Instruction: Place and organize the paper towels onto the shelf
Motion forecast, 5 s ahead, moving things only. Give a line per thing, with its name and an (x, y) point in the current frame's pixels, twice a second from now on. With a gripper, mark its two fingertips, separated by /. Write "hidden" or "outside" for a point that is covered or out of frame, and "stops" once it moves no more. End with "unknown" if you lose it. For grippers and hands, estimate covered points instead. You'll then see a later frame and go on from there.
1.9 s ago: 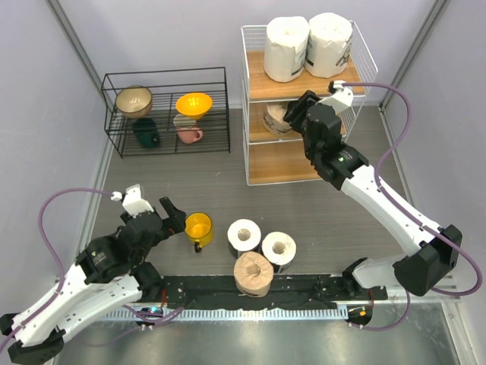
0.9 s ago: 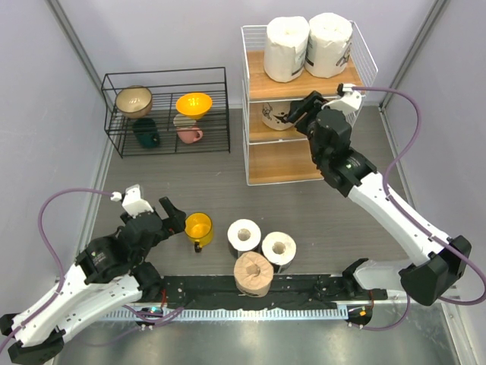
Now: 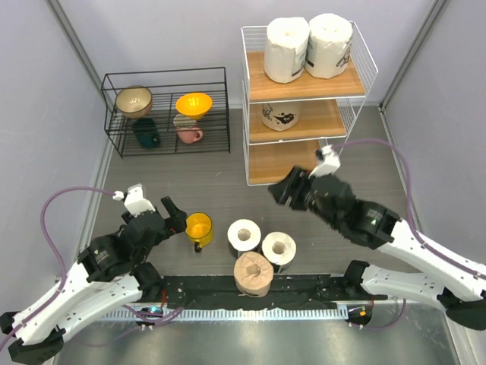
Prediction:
tan wrapped paper roll: (254, 274) (254, 274) (254, 274) (254, 274) (254, 274) (254, 274) (252, 274) (251, 274) (247, 271) (239, 266) (263, 208)
robot's right gripper: (269, 186)/(285, 188) (242, 260)/(262, 259) (255, 263)/(274, 264) (259, 265)/(281, 266) (262, 267)/(281, 267) (256, 264)/(275, 267) (254, 265)/(272, 268) (254, 267)/(270, 270) (255, 268)/(268, 270) (241, 266)/(255, 266) (269, 202)/(282, 205)

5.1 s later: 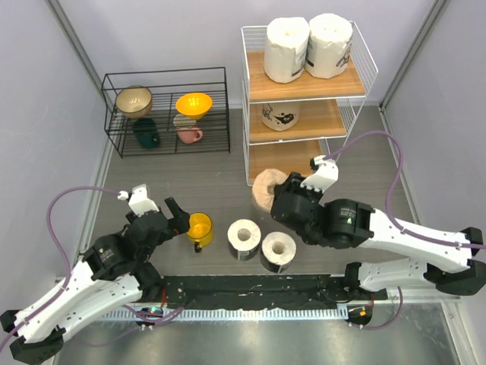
tan wrapped paper roll: (271, 191) (302, 149) (312, 136) (316, 129) (320, 124) (320, 119) (321, 117) (321, 114) stops
robot's right gripper: (278, 187)/(291, 191) (309, 144)/(323, 149) (320, 131)/(333, 137) (324, 124)/(337, 129) (331, 114)/(343, 120) (330, 108)/(342, 114) (333, 105)/(344, 111) (335, 102)/(346, 109) stops

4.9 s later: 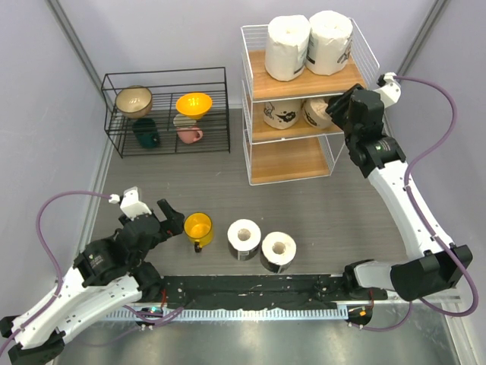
robot's right gripper: (334, 101)/(343, 109) (332, 100)/(341, 108) (330, 99)/(343, 110) (334, 95)/(348, 108) (347, 101)/(361, 113) (294, 173)/(311, 177) (279, 247)/(297, 246) (283, 244)/(299, 246) (283, 247)/(299, 249) stops

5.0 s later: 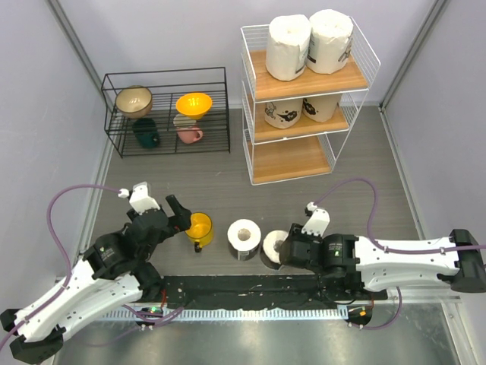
black wrapped paper roll: (277, 250) (291, 210) (289, 177) (281, 162) stops
robot's right gripper: (284, 246)/(296, 248) (300, 207)/(310, 211) (296, 174)/(307, 178) (288, 160)/(297, 164) (287, 159)/(297, 163) (287, 159)/(296, 163) (286, 157)/(296, 162) (286, 154)/(301, 161) (289, 168)/(305, 175) (251, 239)/(272, 238) (250, 236)/(271, 237)

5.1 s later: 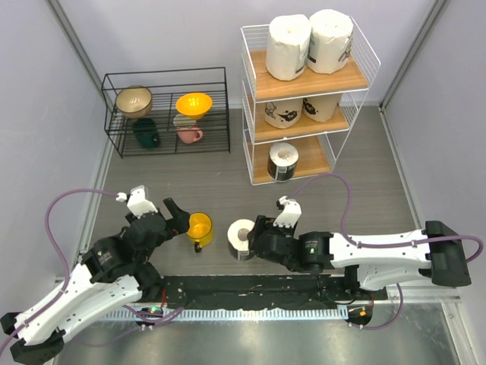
black wrapped paper roll: (244, 240) (244, 239) (250, 234) (285, 211) (310, 194) (309, 178) (305, 170) (305, 167) (307, 162) (307, 153) (307, 152)
robot's right gripper: (249, 234)/(270, 236) (247, 234)/(266, 237) (248, 231)/(260, 233) (294, 206)/(304, 212) (320, 191)/(330, 198) (317, 173)/(327, 180) (312, 165)/(322, 172) (311, 163)/(320, 171) (317, 157)/(326, 165) (315, 148)/(324, 156) (313, 146)/(322, 154)

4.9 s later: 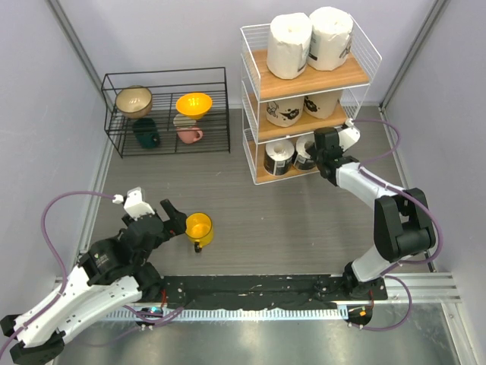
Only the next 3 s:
robot's right gripper: (313, 148)/(322, 156) (313, 146)/(320, 154) (312, 143)/(320, 151) (310, 141)/(321, 153) (312, 145)/(323, 157) (320, 155)/(330, 167) (318, 196)/(335, 208)

